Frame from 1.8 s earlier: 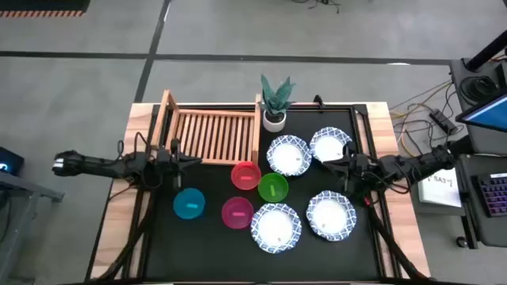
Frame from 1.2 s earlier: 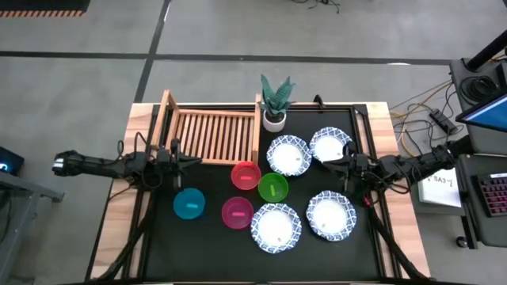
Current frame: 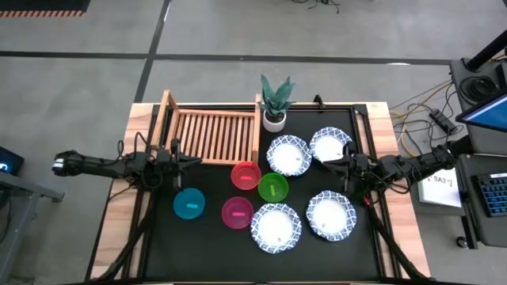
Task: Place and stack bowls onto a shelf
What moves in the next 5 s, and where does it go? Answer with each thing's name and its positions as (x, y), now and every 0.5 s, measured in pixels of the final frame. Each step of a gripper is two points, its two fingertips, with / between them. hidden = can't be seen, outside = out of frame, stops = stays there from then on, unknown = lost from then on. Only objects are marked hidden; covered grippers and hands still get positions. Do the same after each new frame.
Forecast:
blue plastic bowl: (189, 203) (189, 203) (189, 203) (189, 203) (189, 203) (189, 203) (189, 203) (189, 203) (189, 203) hidden (199, 210)
left gripper: (202, 160)/(202, 160) (202, 160)/(202, 160) (202, 159)/(202, 159) (198, 153)/(198, 153) (190, 142)/(190, 144) (209, 172)/(207, 178) (207, 199)/(200, 212) (202, 204)/(192, 220) (200, 205)/(190, 220) (201, 209)/(195, 218) (210, 206)/(204, 219)
right gripper: (322, 163)/(322, 163) (322, 163)/(322, 163) (324, 162)/(324, 162) (330, 163)/(330, 163) (337, 165)/(337, 166) stops

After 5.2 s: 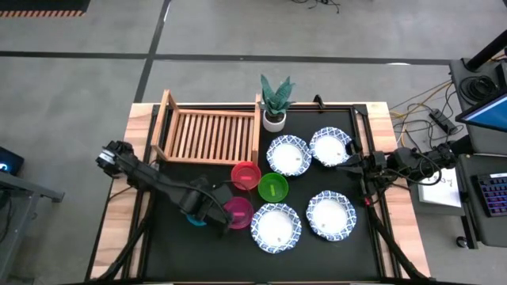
blue plastic bowl: (199, 210) (199, 210) (199, 210) hidden (204, 180) hidden hidden hidden (196, 131) stops
left gripper: (215, 203)/(208, 221) (213, 207)/(206, 222) (212, 211)/(208, 218) (211, 209)/(210, 211) (216, 184)/(215, 186) (213, 161)/(212, 164) (210, 138)/(210, 141) (213, 131)/(213, 145) (221, 134)/(221, 153) (243, 184)/(237, 203) (257, 209)/(249, 226)

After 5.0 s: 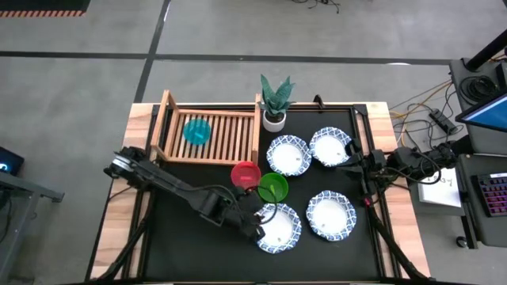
blue-patterned white bowl: (276, 228) (276, 228) (276, 228) (276, 228) (274, 229) (273, 226) (256, 198) (225, 139) (224, 128) (225, 129) (230, 132)
left gripper: (257, 209)/(249, 226) (263, 216)/(248, 228) (265, 218)/(247, 225) (264, 220)/(247, 224) (255, 221)/(250, 222) (253, 218)/(250, 219) (234, 193)/(232, 193) (203, 142)/(201, 142) (203, 132)/(201, 132) (207, 132)/(202, 133) (217, 133)/(205, 136)

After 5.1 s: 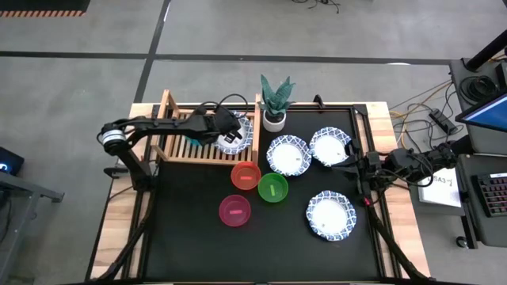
magenta plastic bowl: (234, 211) (234, 211) (234, 211) (234, 211) (234, 211) (234, 211) (234, 211) (229, 208) (223, 198) (203, 160) (196, 133)
left gripper: (219, 133)/(206, 137) (224, 133)/(211, 141) (226, 151)/(213, 163) (231, 195)/(216, 208) (240, 218)/(227, 234) (240, 218)/(234, 236) (237, 218)/(235, 233) (233, 221)/(232, 223) (228, 211)/(227, 214) (210, 172)/(210, 174) (205, 142)/(205, 144)
right gripper: (331, 165)/(331, 167) (331, 165)/(331, 167) (332, 165)/(332, 167) (336, 166)/(336, 167) (342, 167)/(342, 168) stops

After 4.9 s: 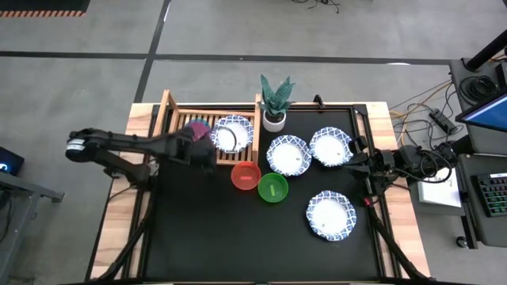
magenta plastic bowl: (196, 135) (193, 126) hidden hidden hidden hidden hidden hidden (196, 133) stops
left gripper: (205, 144)/(205, 146) (202, 133)/(203, 135) (204, 136)/(204, 139) (203, 135)/(208, 143) (200, 131)/(208, 146) (200, 132)/(206, 149) (217, 153)/(219, 169) (233, 174)/(233, 189) (242, 186)/(241, 201) stops
right gripper: (342, 166)/(342, 168) (342, 166)/(342, 168) (342, 166)/(342, 168) (342, 166)/(342, 168) (342, 166)/(342, 168) (342, 166)/(342, 168) (334, 166)/(335, 173) (325, 166)/(328, 178) (313, 167)/(316, 183) (299, 168)/(300, 181) (295, 170)/(295, 178)

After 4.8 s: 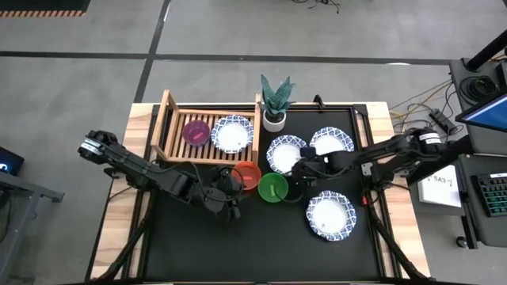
blue-patterned white bowl: (288, 155) (289, 167) (290, 179) (286, 203) (283, 213) (281, 219) (264, 209) (249, 176) (235, 143) (227, 125) (230, 131)
left gripper: (242, 186)/(241, 201) (249, 183)/(249, 200) (255, 180)/(257, 199) (263, 193)/(266, 212) (270, 207)/(271, 216) (271, 215)/(271, 216) (253, 209)/(253, 211) (243, 179)/(243, 181) (232, 149)/(233, 151) (227, 132)/(228, 135) (229, 137)/(231, 141)
right gripper: (292, 167)/(292, 177) (298, 174)/(298, 180) (305, 180)/(305, 183) (304, 201)/(304, 204) (300, 211)/(300, 213) (299, 205)/(303, 218) (319, 191)/(321, 209) (316, 193)/(318, 211) (313, 194)/(316, 213) stops

